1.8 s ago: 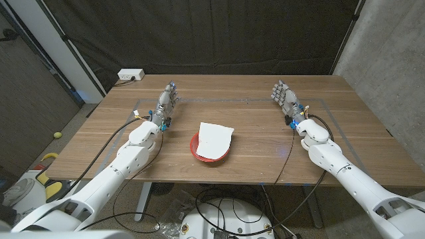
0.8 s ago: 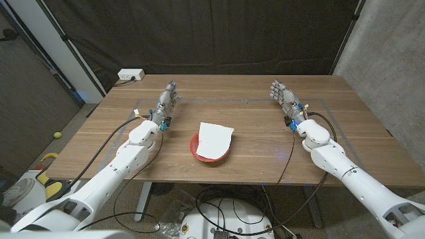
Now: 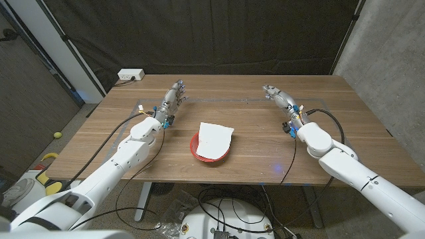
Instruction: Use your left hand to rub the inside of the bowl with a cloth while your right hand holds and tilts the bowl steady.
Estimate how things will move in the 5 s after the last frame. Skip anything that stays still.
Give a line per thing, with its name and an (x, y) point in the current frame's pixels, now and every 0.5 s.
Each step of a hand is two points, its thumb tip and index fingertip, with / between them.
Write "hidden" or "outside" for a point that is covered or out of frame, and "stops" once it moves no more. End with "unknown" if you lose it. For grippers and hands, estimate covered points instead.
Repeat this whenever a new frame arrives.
left robot hand: (187, 97)/(181, 80) (190, 98)/(184, 80) (193, 98)/(187, 80) (196, 98)/(191, 80) (198, 98)/(194, 80) (200, 98)/(196, 80) (202, 98)/(198, 80) (204, 98)/(200, 80) stops
right robot hand: (266, 97)/(264, 86) (255, 99)/(256, 91) (244, 103)/(248, 96) (234, 113)/(240, 102) (226, 124)/(233, 108) (221, 135)/(227, 115) (216, 146)/(222, 121) (213, 153)/(217, 131) (213, 157)/(213, 136) (212, 161)/(211, 143) (212, 165)/(209, 150)

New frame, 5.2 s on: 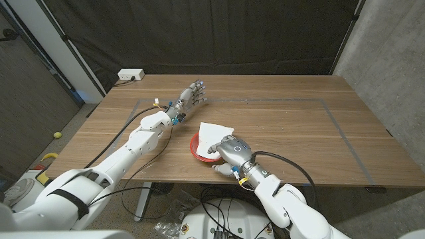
red plastic bowl: (210, 146) (210, 146) (213, 146) (215, 139) (210, 132) (206, 129) (208, 129) (213, 126) (215, 124) stops
white paper cloth: (214, 140) (215, 140) (216, 140) (219, 133) (216, 126) (212, 123) (213, 123) (218, 121) (219, 118) stops
left robot hand: (206, 100)/(202, 82) (207, 99)/(203, 82) (208, 99)/(204, 82) (207, 98)/(204, 82) (206, 98)/(208, 81) (206, 95)/(215, 80) (208, 93)/(220, 84) (210, 98)/(221, 94) (210, 102)/(216, 99) (210, 105)/(211, 99) (209, 102)/(210, 98)
right robot hand: (212, 167)/(209, 152) (215, 167)/(211, 155) (218, 164)/(214, 157) (218, 157)/(214, 151) (215, 149)/(212, 144) (213, 145)/(209, 141) (215, 144)/(211, 140) (219, 141)/(215, 137) (221, 139)/(217, 135) stops

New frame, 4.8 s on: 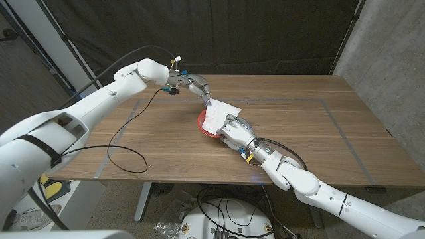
white paper cloth: (220, 117) (220, 112) (219, 107) (220, 106) (222, 106) (221, 105) (221, 103) (218, 101) (216, 99) (215, 95) (214, 91)
left robot hand: (210, 105)/(210, 100) (208, 97)/(209, 94) (208, 91)/(209, 89) (211, 91)/(212, 89) (215, 95)/(214, 90) (214, 97)/(212, 89) (214, 94)/(213, 86) (213, 91)/(212, 84) (209, 86)/(210, 81) (206, 80)/(206, 76) (202, 76)/(202, 72)
right robot hand: (222, 138)/(218, 133) (222, 138)/(218, 133) (222, 138)/(218, 133) (223, 138)/(219, 132) (223, 136)/(219, 131) (224, 136)/(220, 131) (224, 136)/(220, 131) (224, 135)/(222, 131) (226, 134)/(223, 130) (229, 133)/(225, 129) (231, 132)/(227, 128)

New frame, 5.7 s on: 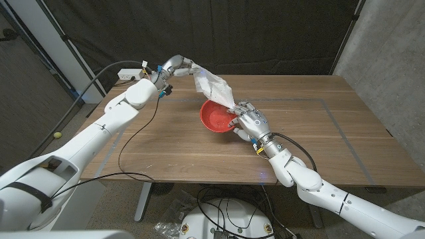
red plastic bowl: (218, 116) (218, 117) (220, 114) (222, 110) (224, 103) (223, 100) (222, 97) (226, 94) (233, 90) (237, 91) (236, 90)
white paper cloth: (212, 86) (208, 85) (197, 82) (191, 81) (201, 88) (207, 92) (215, 95) (219, 94) (222, 93) (217, 95) (215, 96)
left robot hand: (197, 70)/(195, 66) (195, 69)/(193, 65) (188, 64)/(186, 61) (184, 63)/(182, 60) (193, 69)/(190, 65) (202, 72)/(201, 69) (212, 75)/(212, 71) (216, 74)/(216, 71) stops
right robot hand: (234, 130)/(229, 125) (235, 130)/(230, 125) (237, 128)/(231, 123) (237, 125)/(232, 121) (236, 122)/(230, 118) (234, 119)/(227, 115) (231, 117)/(225, 112) (233, 114)/(228, 109) (237, 111)/(232, 106) (239, 110)/(236, 105) (238, 109)/(237, 104)

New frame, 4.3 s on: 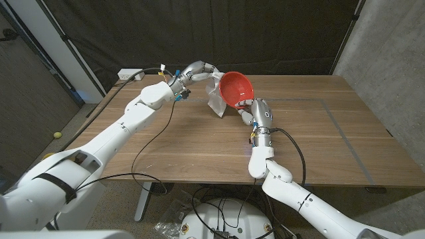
red plastic bowl: (236, 90) (238, 91) (234, 90) (231, 90) (231, 90) (242, 82) (245, 83) (244, 85) (243, 83) stops
right robot hand: (239, 110)/(236, 105) (240, 110)/(237, 105) (234, 108)/(236, 102) (233, 106)/(238, 101) (235, 105)/(241, 100) (240, 101)/(246, 97) (243, 102)/(246, 99) (244, 104)/(245, 101) (242, 102)/(243, 99) stops

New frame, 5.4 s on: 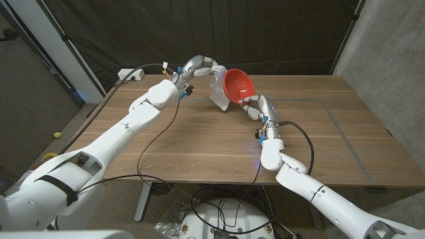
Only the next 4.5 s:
red plastic bowl: (238, 86) (240, 87) (237, 94) (234, 105) (234, 114) stops
white paper cloth: (220, 88) (214, 92) (201, 97) (192, 104) (186, 111) (187, 116) (188, 116) (190, 116) (194, 114) (196, 113)
left robot hand: (218, 70)/(218, 66) (211, 72)/(209, 68) (198, 77)/(198, 74) (185, 86)/(187, 83) (178, 95)/(181, 93) (180, 105)/(183, 102) (183, 108)/(188, 101) (186, 109)/(195, 97) (187, 106)/(198, 91) (186, 102)/(200, 85)
right robot hand: (241, 105)/(239, 102) (246, 105)/(242, 102) (247, 110)/(242, 107) (247, 117)/(243, 115) (247, 122)/(244, 120) (248, 126)/(244, 123) (247, 127)/(243, 125) (244, 129)/(243, 123) (239, 132)/(243, 118) (235, 130)/(243, 114)

